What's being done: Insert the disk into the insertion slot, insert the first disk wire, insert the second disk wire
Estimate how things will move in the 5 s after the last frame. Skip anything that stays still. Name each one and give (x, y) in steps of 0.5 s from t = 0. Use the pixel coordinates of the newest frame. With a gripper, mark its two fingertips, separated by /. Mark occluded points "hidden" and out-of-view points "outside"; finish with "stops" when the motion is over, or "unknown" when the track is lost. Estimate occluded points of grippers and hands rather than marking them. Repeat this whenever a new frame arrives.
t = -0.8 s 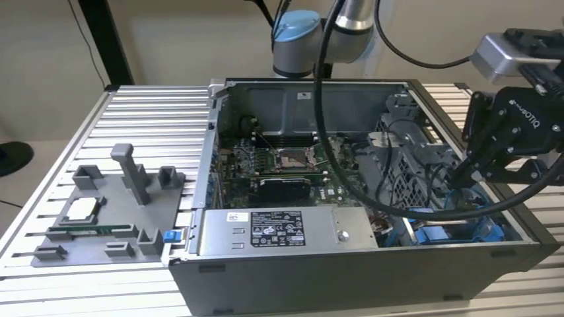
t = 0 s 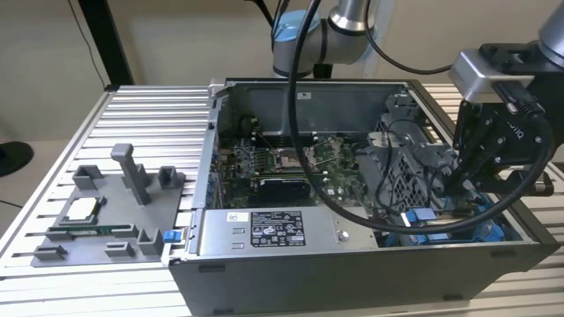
gripper: (454, 189)/(454, 189) (455, 191)/(455, 191) (456, 194)/(456, 194) (454, 197)/(454, 197) (453, 199)/(453, 199) (453, 199)/(453, 199) (453, 200)/(453, 200) (452, 201)/(452, 201) (453, 203)/(453, 203) stops

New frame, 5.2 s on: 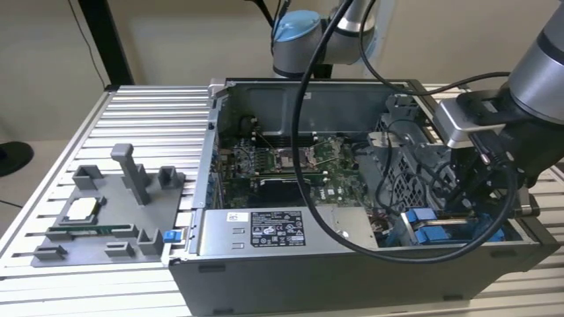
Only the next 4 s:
gripper: (457, 204)/(457, 204) (456, 204)/(456, 204) (456, 204)/(456, 204) (456, 204)/(456, 204) (455, 205)/(455, 205) (454, 207)/(454, 207) (449, 169)/(482, 225) (456, 157)/(492, 214) (458, 154)/(494, 211)

